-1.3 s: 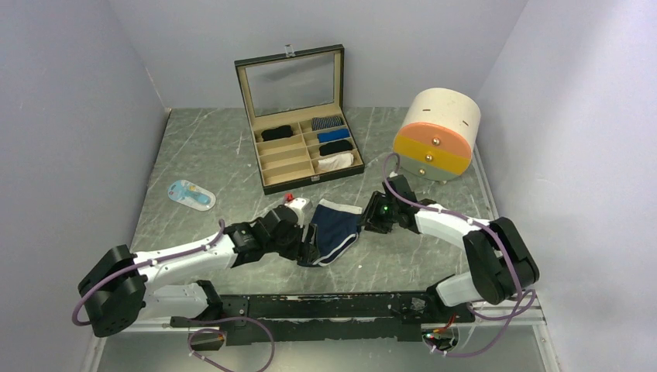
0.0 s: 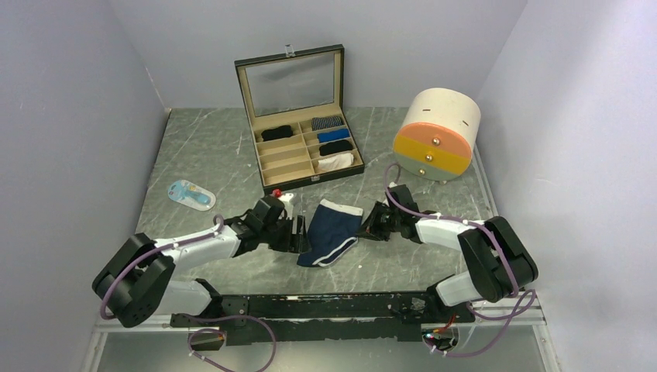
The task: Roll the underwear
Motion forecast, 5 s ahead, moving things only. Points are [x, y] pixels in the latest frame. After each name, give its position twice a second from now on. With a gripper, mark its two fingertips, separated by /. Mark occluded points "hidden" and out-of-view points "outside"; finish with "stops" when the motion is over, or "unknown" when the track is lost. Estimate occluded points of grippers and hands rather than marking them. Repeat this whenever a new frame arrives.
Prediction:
navy underwear with white trim: [333, 232] [336, 231] [339, 230] [343, 229] [347, 229] stops
robot's left gripper: [293, 246]/[311, 248] [315, 265]/[327, 266] [304, 255]/[322, 256] [323, 218]/[336, 221] [343, 220]/[350, 222] [350, 231]/[354, 232] [356, 237]/[359, 238] [355, 248]/[359, 249] [363, 228]/[372, 231] [362, 192]/[375, 194] [363, 199]/[380, 202]
robot's right gripper: [356, 233]/[357, 233] [363, 219]/[363, 220] [366, 215]/[366, 215] [364, 218]/[365, 218] [373, 221]/[380, 224] [362, 206]/[362, 206] [353, 205]/[353, 205] [351, 202]/[352, 202] [363, 182]/[375, 189] [373, 216]/[382, 221] [373, 220]/[376, 223]

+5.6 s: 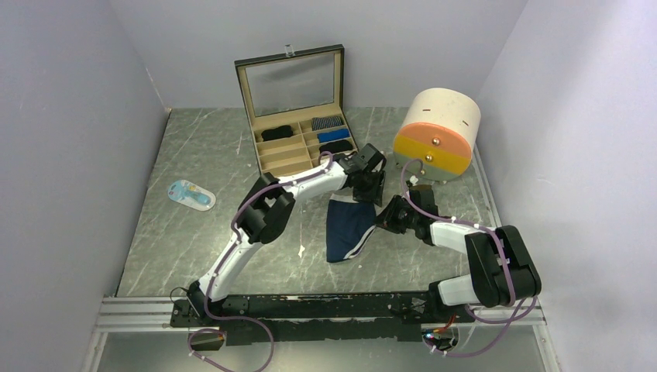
robot's left gripper: [370, 204]/[381, 205] [369, 204]/[379, 206] [367, 208]/[375, 211] [369, 207]/[370, 207] [371, 205]/[372, 205] [376, 204]/[376, 204] [377, 204]/[377, 204] [374, 205]/[374, 205] [363, 208]/[364, 208] [358, 195]/[367, 193] [342, 198]/[355, 199]
robot's right gripper: [373, 222]/[375, 223] [374, 221]/[376, 222] [375, 223]/[377, 224] [374, 223]/[375, 224] [370, 222]/[379, 225] [372, 224]/[376, 226] [374, 219]/[377, 221] [368, 218]/[368, 218] [361, 216]/[361, 216] [362, 220]/[362, 220] [374, 218]/[387, 225]

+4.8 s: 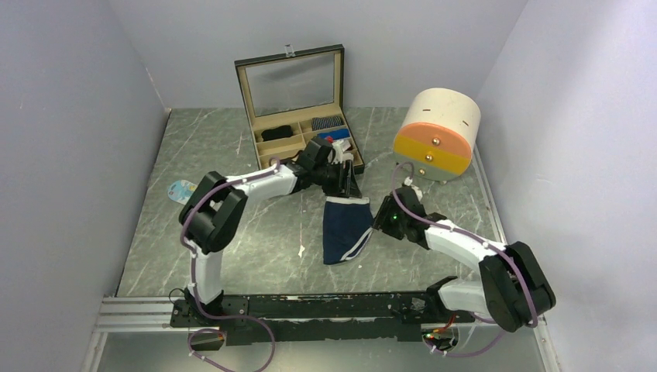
robot's left gripper: [350, 196]/[362, 196] [322, 216]/[336, 217] [310, 221]/[324, 222] [295, 217]/[309, 215] [283, 214]/[297, 211] stops
robot's right gripper: [372, 223]/[384, 229] [365, 215]/[376, 221] [368, 216]/[368, 216] [350, 203]/[350, 203] [336, 214]/[336, 214] [331, 219]/[332, 219] [330, 217]/[332, 217] [335, 216]/[336, 217] [332, 215]/[333, 215] [323, 212]/[332, 215] [332, 203]/[336, 205]

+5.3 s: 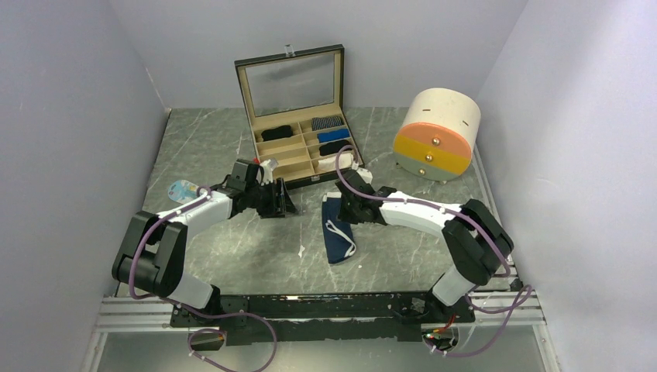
navy underwear with white trim: [338, 228] [338, 228] [338, 228] [336, 229] [324, 233] [315, 236] [315, 236] [315, 237] [315, 240] stops
robot's left gripper: [285, 214]/[298, 211] [285, 215]/[297, 212] [276, 213]/[291, 209] [266, 209]/[283, 205] [228, 209]/[246, 199] [238, 209]/[254, 200] [283, 211]/[298, 211] [290, 233]/[303, 233] [289, 254]/[301, 253] stops
robot's right gripper: [339, 218]/[340, 218] [335, 224]/[336, 224] [331, 206]/[353, 209] [323, 200]/[346, 203] [285, 221]/[306, 211] [288, 233]/[309, 218] [326, 246]/[349, 252] [329, 221]/[348, 233] [336, 217]/[350, 223] [311, 218]/[321, 219] [314, 220]/[317, 221]

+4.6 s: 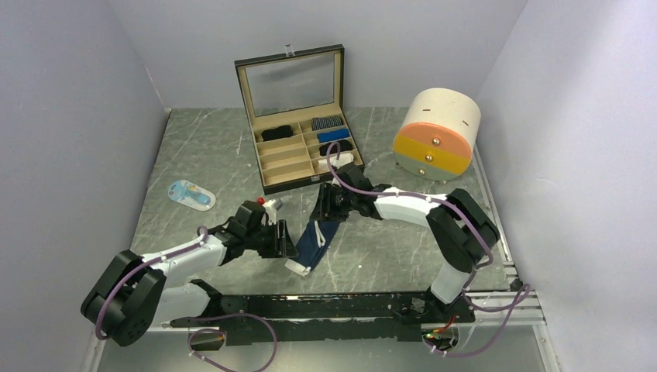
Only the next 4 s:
robot's left gripper: [288, 254]/[298, 253] [289, 255]/[298, 254] [290, 255]/[297, 255] [291, 255]/[300, 255] [289, 254]/[301, 254] [297, 263]/[304, 263] [295, 270]/[309, 269] [275, 265]/[297, 264] [271, 264]/[295, 264]
robot's right gripper: [311, 218]/[321, 219] [314, 221]/[317, 221] [319, 221]/[319, 221] [318, 217]/[323, 218] [323, 229]/[335, 233] [321, 228]/[333, 233] [329, 222]/[343, 228] [326, 271]/[340, 276] [323, 271]/[331, 275]

